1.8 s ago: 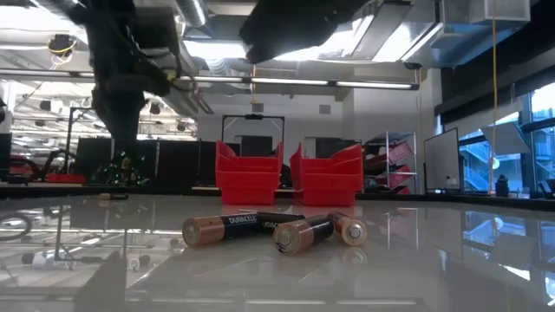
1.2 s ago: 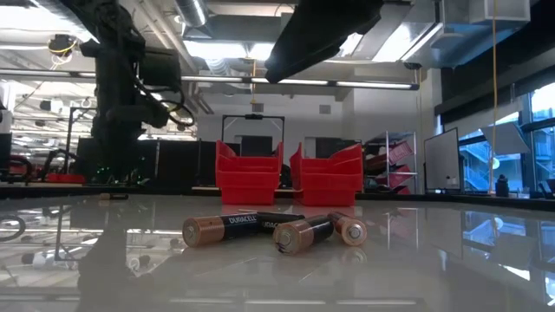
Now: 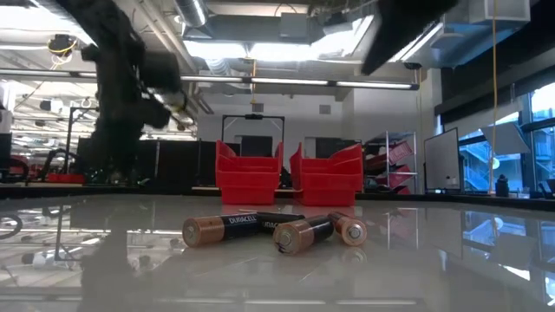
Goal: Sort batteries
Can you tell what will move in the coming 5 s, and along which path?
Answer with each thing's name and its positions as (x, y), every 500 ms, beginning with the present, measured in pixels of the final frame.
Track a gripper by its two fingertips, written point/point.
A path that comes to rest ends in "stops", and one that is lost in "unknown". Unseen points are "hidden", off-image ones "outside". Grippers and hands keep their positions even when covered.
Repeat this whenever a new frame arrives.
black and copper battery: (117, 182) (204, 120) (286, 93) (316, 125) hidden hidden hidden hidden hidden hidden hidden
black and copper battery: (271, 222) (271, 222) (271, 222) (271, 222) (271, 222) (271, 222) (271, 222) (271, 222) (271, 222) (271, 222) (265, 152)
black and copper battery: (304, 234) (304, 234) (304, 234) (304, 234) (304, 234) (304, 234) (304, 234) (304, 234) (304, 234) (311, 234) (319, 235)
black and copper battery: (347, 228) (347, 228) (347, 228) (347, 228) (347, 228) (347, 228) (347, 228) (347, 228) (347, 228) (352, 228) (373, 228)
robot's left gripper: (124, 177)/(124, 176) (207, 94)/(208, 93) (290, 94)/(290, 93) (321, 123)/(322, 123) (317, 142)/(322, 137) (276, 108)/(283, 96) (195, 69)/(193, 54) (181, 91)/(173, 72) (165, 126)/(152, 112) (166, 126)/(153, 112) (169, 121)/(157, 105)
robot's right gripper: (365, 68)/(361, 75) (391, 59)/(391, 55) (389, 136)/(388, 126) (382, 113)/(376, 116) (383, 104)/(377, 110) (377, 62)/(363, 84) (352, 64)/(331, 100) (297, 125)/(299, 145) (274, 196)/(284, 197) (271, 233)/(283, 226) (276, 226)/(278, 225)

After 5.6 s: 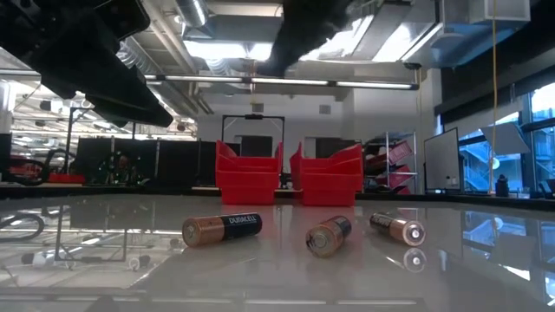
black and copper battery: (258, 68) (243, 97) (247, 107) hidden hidden hidden hidden hidden hidden hidden hidden
black and copper battery: (222, 229) (222, 229) (222, 229) (222, 229) (222, 229) (222, 229) (222, 229) (223, 229) (232, 173) (244, 85) (249, 93)
black and copper battery: (398, 229) (385, 229) (363, 229) stops
robot's left gripper: (169, 122)/(156, 107) (169, 121)/(155, 106) (171, 120)/(157, 107) (171, 121)/(157, 107) (170, 123)/(157, 109) (162, 137)/(150, 126) (161, 138)/(149, 127) (161, 138)/(149, 127) (161, 138)/(150, 126) (161, 138)/(150, 126) (181, 99)/(170, 85)
robot's right gripper: (268, 79)/(270, 79) (244, 97)/(245, 98) (248, 109)/(250, 110) (250, 113)/(261, 117) (260, 68)/(253, 90) (277, 67)/(252, 87) (240, 189)/(215, 186) (222, 264)/(218, 258) (228, 223)/(226, 220) (234, 52)/(234, 53) (246, 97)/(247, 97)

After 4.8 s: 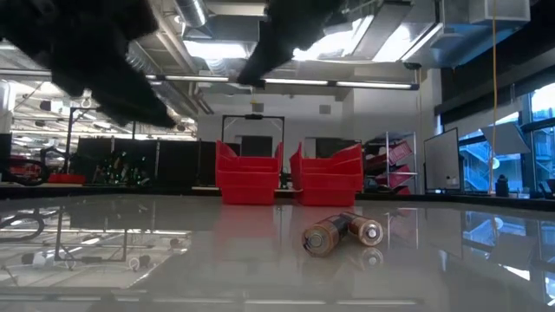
black and copper battery: (246, 81) (253, 113) hidden hidden hidden hidden hidden hidden hidden hidden hidden
black and copper battery: (326, 235) (326, 235) (326, 235) (326, 235) (326, 235) (326, 235) (326, 235) (295, 233) (169, 227) hidden hidden
black and copper battery: (361, 229) (361, 229) (361, 229) (361, 229) (361, 229) (361, 229) (361, 229) (365, 230) (345, 215) (292, 154) (238, 93)
robot's left gripper: (171, 127)/(161, 113) (193, 65)/(183, 52) (195, 61)/(185, 48) (186, 62)/(174, 49) (187, 62)/(174, 49) (187, 62)/(175, 48) (187, 62)/(174, 49) (186, 62)/(175, 49) (186, 63)/(174, 50) (71, 142)/(69, 128) outside
robot's right gripper: (243, 81)/(243, 81) (251, 112)/(252, 112) (250, 121)/(256, 123) (279, 90)/(278, 103) (370, 99)/(338, 108) (395, 197)/(334, 183) (385, 227)/(317, 207) (372, 249)/(354, 245) (382, 234)/(373, 232) (287, 97)/(285, 97) (250, 102)/(249, 102)

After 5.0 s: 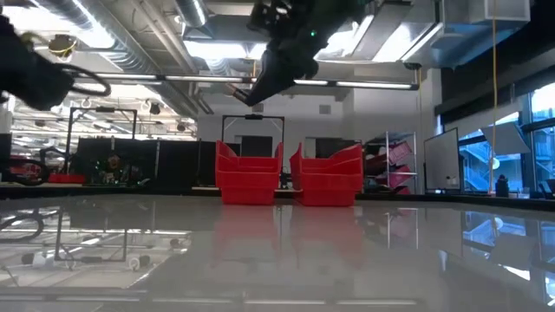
black and copper battery: hidden hidden hidden hidden (135, 113) (198, 106) (231, 110) (250, 121) (247, 135) hidden hidden
black and copper battery: (238, 93) (235, 93) (246, 124) hidden hidden hidden hidden hidden hidden hidden hidden
robot's left gripper: outside outside outside outside (148, 116)/(149, 114) (202, 103)/(203, 101) (241, 83)/(243, 80) (248, 132)/(250, 131) (249, 136)/(255, 131) (246, 91)/(251, 81) (186, 52)/(183, 36)
robot's right gripper: (250, 102)/(249, 102) (252, 106)/(251, 105) (257, 129)/(258, 129) (260, 135)/(263, 133) (285, 88)/(287, 91) (366, 101)/(354, 113) (403, 107)/(385, 117) (409, 89)/(396, 97) (407, 83)/(395, 92) (397, 63)/(389, 71) (421, 15)/(414, 29)

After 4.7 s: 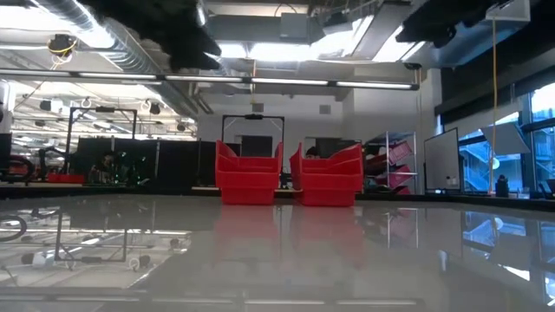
robot's left gripper: (222, 68)/(225, 56) (167, 60)/(163, 43) (153, 75)/(147, 57) (154, 86)/(146, 68) (149, 80)/(140, 61) (147, 79)/(137, 60) (148, 80)/(138, 66) stops
robot's right gripper: (403, 27)/(395, 40) (434, 15)/(429, 32) (447, 41)/(439, 60) (442, 63)/(435, 81) (432, 95)/(432, 107) (426, 100)/(421, 110) (428, 117)/(422, 125) stops

